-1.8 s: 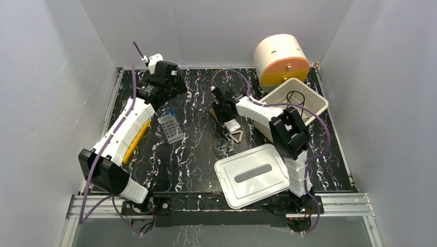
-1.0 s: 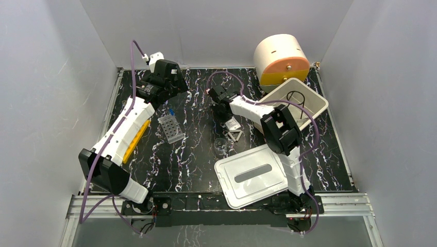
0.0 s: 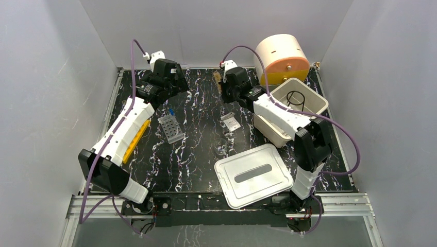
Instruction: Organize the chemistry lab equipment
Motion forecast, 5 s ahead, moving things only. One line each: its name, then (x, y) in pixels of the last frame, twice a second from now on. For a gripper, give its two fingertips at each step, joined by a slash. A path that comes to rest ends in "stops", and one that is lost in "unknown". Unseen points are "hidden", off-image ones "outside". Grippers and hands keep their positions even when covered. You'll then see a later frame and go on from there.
brown test tube brush: (220, 87) (227, 109) (230, 102) hidden (296, 123) (295, 125) (294, 124) (294, 124) (294, 123) (294, 123) hidden
white clay triangle: (227, 121) (235, 141) stops
robot's left gripper: (162, 92)/(182, 85) (164, 95)/(184, 88) (166, 95)/(186, 88) (167, 95)/(187, 88) (168, 95)/(188, 88) (169, 96)/(188, 89) (169, 96)/(188, 89) (171, 96)/(190, 90) (172, 98)/(192, 91) (166, 96)/(186, 90) (166, 96)/(186, 90)
robot's right gripper: (223, 96)/(223, 96) (230, 117)/(230, 117) (231, 108)/(231, 108) (261, 86)/(261, 86) (301, 106)/(301, 106) (297, 119)/(297, 119) (293, 121)/(294, 123) (293, 106)/(299, 110) (246, 94)/(258, 95) (233, 127)/(240, 126) (235, 138)/(243, 138)

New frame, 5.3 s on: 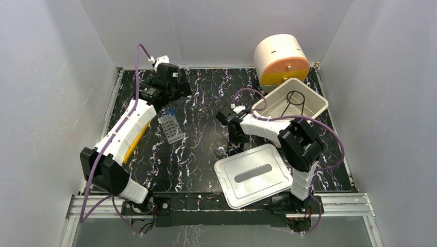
white clay triangle: (235, 141) (234, 141) (227, 120) (253, 95) (278, 108) hidden hidden (274, 122) hidden (274, 122) (274, 122)
robot's right gripper: (237, 142)/(244, 141) (239, 138)/(239, 138) (232, 117)/(233, 117) (269, 87)/(269, 88) (283, 113)/(283, 113) (276, 120)/(276, 120) (272, 121)/(276, 122) (268, 102)/(282, 106) (235, 108)/(254, 105) (212, 141)/(228, 131) (214, 152)/(229, 141)

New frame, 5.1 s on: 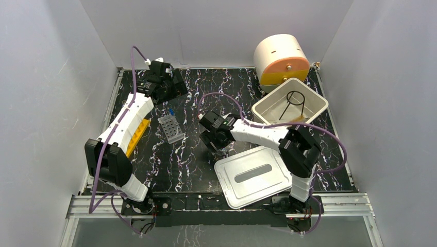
small clear glass beaker: (221, 150) (222, 135) (239, 115) (272, 117) (281, 121) (281, 125) (281, 125) (281, 124) (281, 123) hidden hidden
robot's left gripper: (166, 99)/(185, 91) (167, 98)/(185, 90) (169, 98)/(188, 90) (174, 101)/(192, 93) (174, 104)/(192, 96) (174, 104)/(192, 96) (174, 104)/(192, 96) (174, 104)/(192, 96) (174, 103)/(192, 95) (170, 99)/(186, 92) (172, 99)/(188, 92)
robot's right gripper: (215, 152)/(227, 143) (213, 146)/(222, 139) (239, 98)/(252, 96) (279, 109)/(292, 113) (276, 123)/(288, 126) (272, 128)/(283, 131) (270, 126)/(286, 129) (267, 101)/(284, 104) (226, 101)/(241, 98) (226, 120)/(238, 117) (227, 122)/(237, 118)

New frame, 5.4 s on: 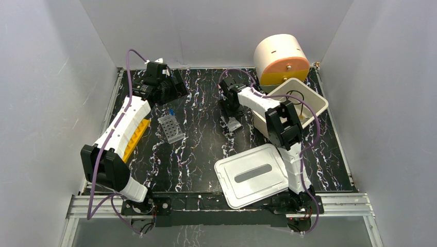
small white packet: (232, 123) (238, 114) (245, 104) (253, 94) (268, 102) (270, 112) (271, 118) stops
robot's left gripper: (172, 99)/(188, 92) (172, 99)/(188, 92) (172, 99)/(188, 92) (174, 99)/(190, 92) (178, 99)/(193, 93) (191, 102)/(206, 97) (217, 126)/(229, 130) (230, 150)/(236, 158) (231, 152)/(235, 158) (232, 153)/(235, 160) (232, 157)/(234, 160)
robot's right gripper: (227, 122)/(236, 119) (231, 120)/(233, 119) (229, 106)/(229, 106) (257, 94)/(257, 94) (275, 113)/(276, 113) (271, 115)/(277, 116) (272, 106)/(281, 108) stops

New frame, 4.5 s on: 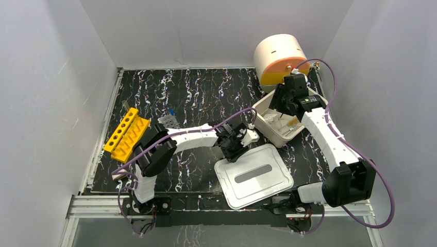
white rectangular lid: (253, 175) (253, 175) (240, 174) (228, 161) (218, 143) (217, 122) (222, 112) (231, 104) (250, 103) (268, 102) (272, 93)
robot's left gripper: (231, 156)/(235, 161) (232, 157)/(233, 159) (220, 155)/(221, 157) (207, 141)/(208, 143) (190, 128)/(193, 130) (191, 112)/(194, 113) (196, 105)/(199, 105) (203, 106)/(207, 106) (200, 98)/(215, 99) (209, 104)/(223, 101) (203, 113)/(217, 105)
robot's right gripper: (271, 106)/(282, 109) (271, 106)/(282, 109) (270, 105)/(281, 108) (263, 102)/(275, 106) (253, 98)/(266, 102) (247, 92)/(259, 100) (243, 94)/(253, 102) (245, 94)/(247, 96) (270, 96)/(272, 98) (283, 95)/(284, 97) (286, 85)/(287, 87)

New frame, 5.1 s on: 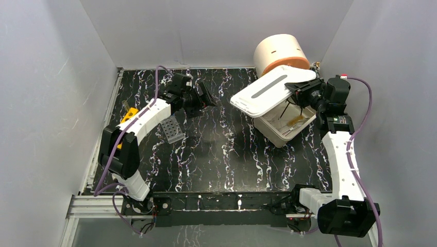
brown test tube brush: (292, 125) (292, 125) (292, 125) (292, 125) (291, 125) (281, 126) (272, 126) hidden hidden hidden hidden
white clay triangle: (274, 122) (274, 122) (274, 122) (274, 122) (274, 122) (264, 124) (254, 126) hidden hidden hidden hidden
small clear glass beaker: (281, 123) (281, 123) (281, 123) (281, 123) (281, 123) (271, 125) (260, 127) hidden hidden hidden hidden
small white packet: (270, 117) (270, 117) (270, 117) (270, 117) (270, 117) (259, 118) (249, 119) hidden hidden hidden hidden
white rectangular lid: (272, 90) (280, 84) (284, 81) (284, 82) (284, 82) (283, 83) (279, 90) (270, 103) (263, 112) (261, 115) (260, 119)
beige plastic bin: (290, 111) (290, 111) (290, 111) (290, 111) (289, 111) (277, 114) (264, 116) (258, 116) (254, 117) stops
robot's left gripper: (203, 114)/(217, 105) (233, 118)/(244, 107) (244, 117)/(251, 105) (256, 115)/(259, 110) (256, 114)/(257, 113) (243, 114)/(244, 112) (222, 117)/(223, 115) (218, 121)/(222, 116) (213, 121)/(222, 108) (213, 117)/(222, 106) (212, 118)/(222, 108)
robot's right gripper: (287, 84)/(288, 87) (295, 80)/(295, 83) (299, 79)/(300, 82) (299, 78)/(299, 81) (299, 79)/(299, 82) (298, 79)/(299, 82) (289, 90)/(289, 93) (281, 105)/(281, 107) (278, 112)/(278, 115) (279, 114)/(280, 119) (278, 112)/(282, 125)

